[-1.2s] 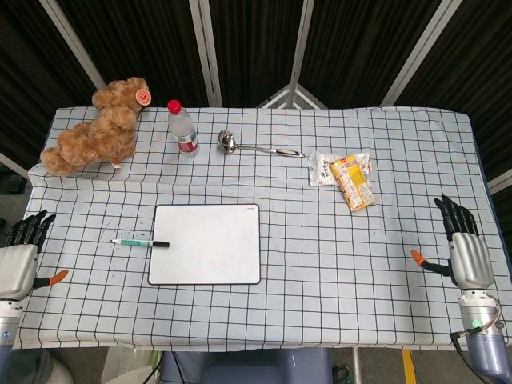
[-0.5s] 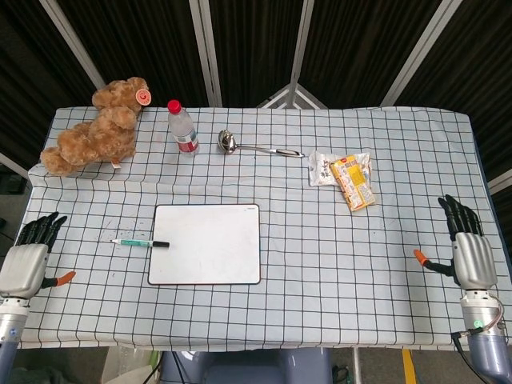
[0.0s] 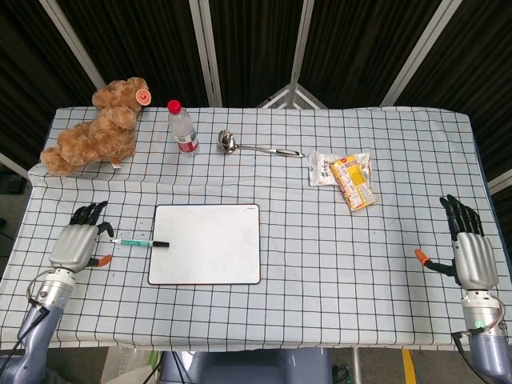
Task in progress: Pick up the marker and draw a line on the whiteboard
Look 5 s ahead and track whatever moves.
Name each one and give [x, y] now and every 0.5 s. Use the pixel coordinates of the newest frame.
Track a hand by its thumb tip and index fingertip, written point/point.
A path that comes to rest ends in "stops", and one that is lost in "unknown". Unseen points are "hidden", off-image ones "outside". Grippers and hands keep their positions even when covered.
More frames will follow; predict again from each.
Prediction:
green and white marker with black cap: [141, 243] [141, 243] [141, 243] [144, 242] [151, 238] [194, 226] [215, 232] [219, 234] [220, 234] [220, 233] [204, 223]
left robot hand: [111, 257]/[112, 236] [132, 249]/[133, 236] [141, 248]/[143, 237] [149, 246]/[150, 237] [158, 242]/[157, 235] [198, 230]/[196, 222] [219, 236]/[217, 228] [222, 238]/[221, 230] [223, 237]/[221, 230] [224, 236]/[222, 229] [208, 226]/[205, 219]

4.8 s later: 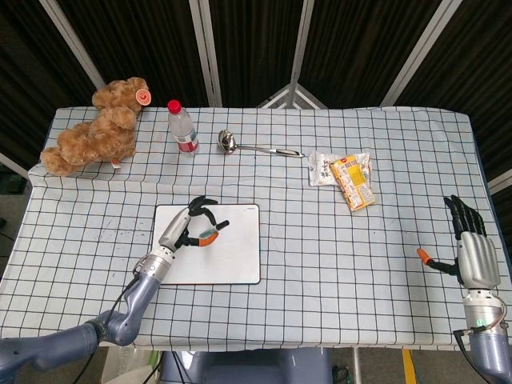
green and white marker with black cap: [214, 230] [190, 212] [194, 215] [201, 222] [205, 225] [204, 229] [197, 234] [184, 224] [167, 222] [154, 230] [165, 224]
left robot hand: [217, 234]/[214, 226] [194, 215]/[192, 208] [198, 218]/[195, 211] [205, 225]/[203, 218] [209, 229]/[206, 221] [208, 233]/[205, 225] [200, 237]/[197, 229] [189, 228]/[185, 220] [172, 226]/[170, 218] [158, 237]/[156, 228] [159, 244]/[156, 229]

